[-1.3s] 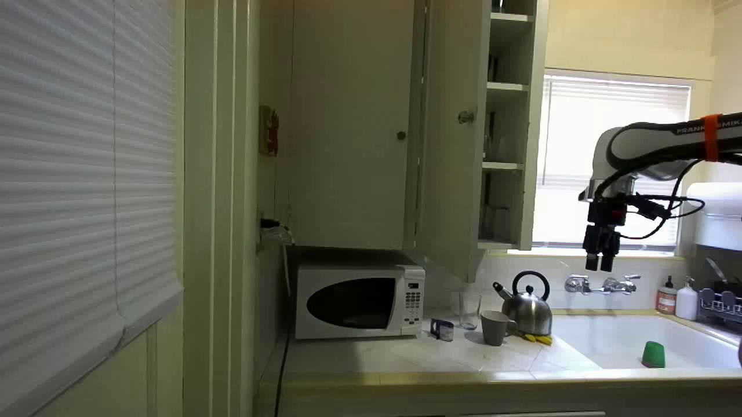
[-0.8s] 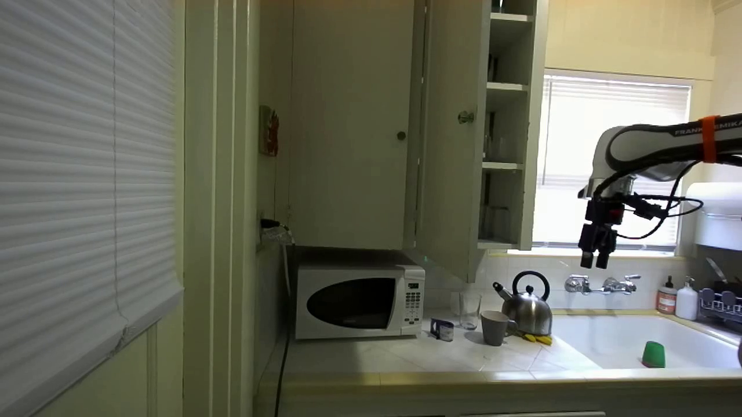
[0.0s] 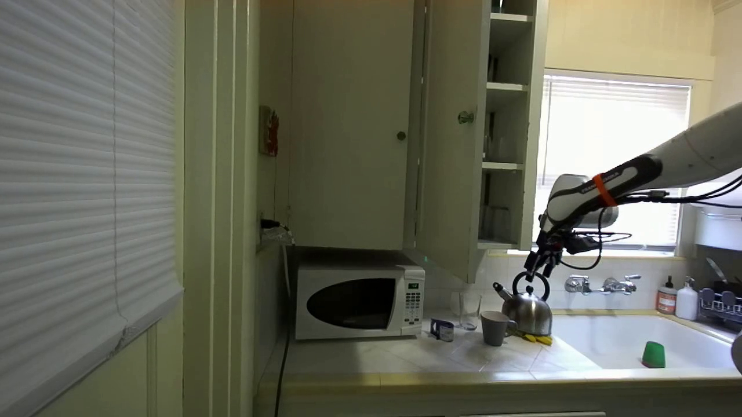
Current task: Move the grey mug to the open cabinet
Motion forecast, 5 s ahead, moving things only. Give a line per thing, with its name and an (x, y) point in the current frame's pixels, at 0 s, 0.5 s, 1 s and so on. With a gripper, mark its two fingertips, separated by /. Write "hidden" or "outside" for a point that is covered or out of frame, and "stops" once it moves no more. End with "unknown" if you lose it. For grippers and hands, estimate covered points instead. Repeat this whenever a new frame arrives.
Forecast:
grey mug: (496, 328) (496, 328) (496, 328) (496, 328) (496, 328) (496, 328) (496, 328) (498, 327) (499, 326) (498, 326) (508, 310)
gripper: (545, 277)/(529, 281) (537, 284)/(521, 287) (537, 284)/(521, 287) (531, 285)/(515, 289) (523, 296)/(506, 299) (514, 303)/(498, 305) (509, 313)/(495, 315) (507, 321)/(500, 322) (508, 321)/(505, 322) (505, 318)/(503, 319) (516, 309)/(514, 309)

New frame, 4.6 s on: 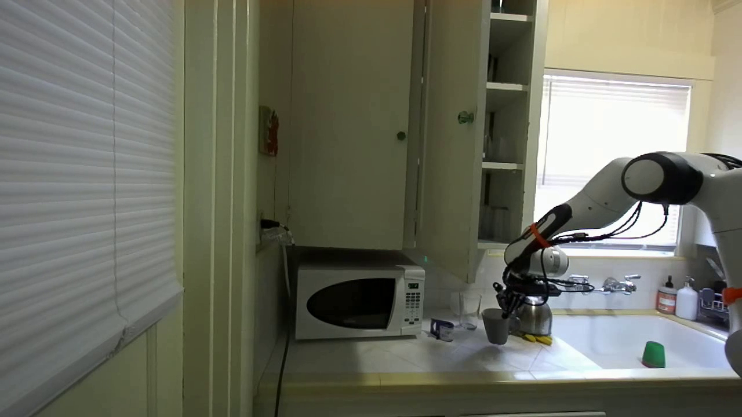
grey mug: (497, 326) (510, 306) (509, 266) (494, 233) (480, 225) (473, 228) (470, 223) hidden hidden hidden hidden
gripper: (506, 319)/(504, 319) (518, 302)/(516, 301) (523, 259)/(521, 259) (498, 227)/(496, 226) (484, 221)/(482, 220) (480, 223)/(478, 223) (468, 216)/(466, 215) (463, 221)/(461, 220) (459, 222)/(457, 221) (461, 219)/(453, 215) (461, 212)/(453, 207)

